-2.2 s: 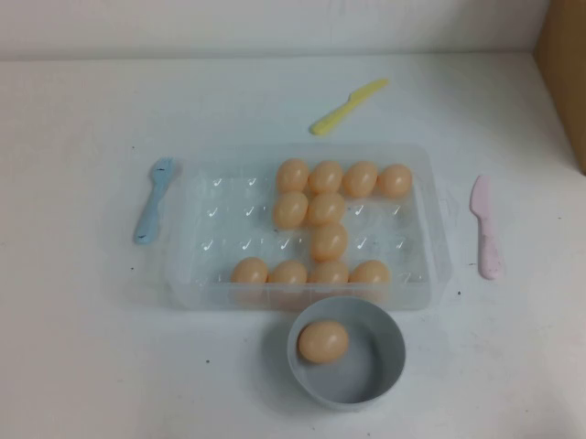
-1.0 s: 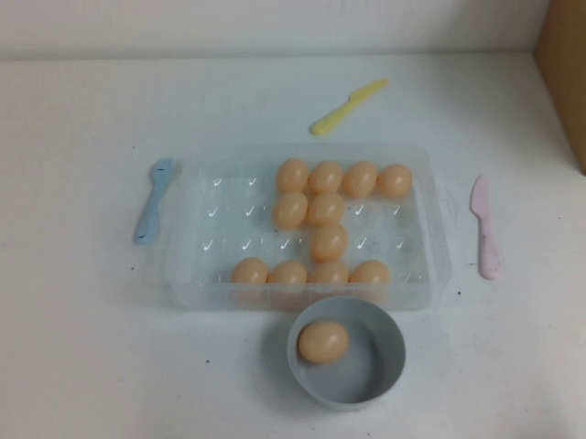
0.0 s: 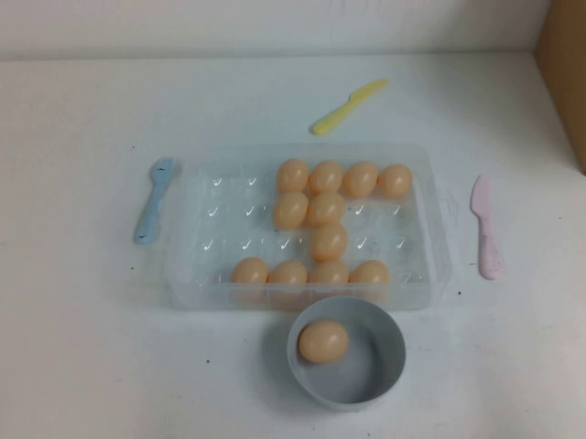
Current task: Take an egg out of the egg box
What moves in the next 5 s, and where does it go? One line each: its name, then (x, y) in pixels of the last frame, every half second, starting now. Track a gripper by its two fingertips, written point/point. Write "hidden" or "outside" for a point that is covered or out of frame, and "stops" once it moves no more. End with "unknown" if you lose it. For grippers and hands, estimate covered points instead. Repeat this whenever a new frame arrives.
robot's right gripper: outside outside (547, 241)/(547, 241) (426, 220)/(427, 219) (384, 247)/(375, 210) (385, 265)/(363, 229) (386, 281)/(363, 247) (379, 286)/(358, 254) (377, 291)/(356, 259) (378, 302)/(357, 271) (372, 301)/(355, 275)

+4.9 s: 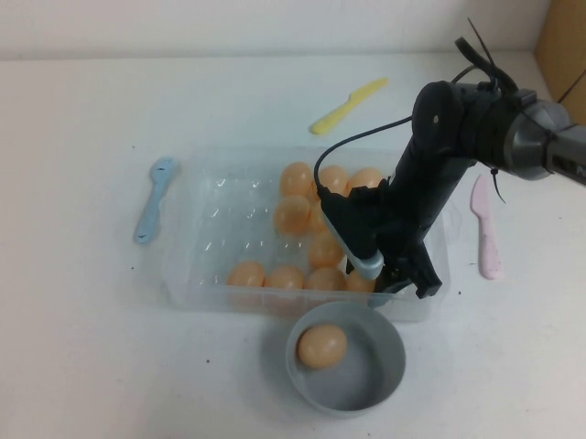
brown egg: (364, 284) (374, 220) (360, 300) (358, 351) (354, 340) (354, 357) (339, 383) (338, 389) stops
robot's right gripper: (372, 302)/(355, 276) (384, 242)/(367, 211) (373, 335)/(354, 301) (361, 373)/(344, 338) (361, 366)/(347, 329) (361, 377)/(348, 338) (350, 372)/(341, 333) (379, 272)/(379, 272) (532, 263)/(533, 263) outside outside

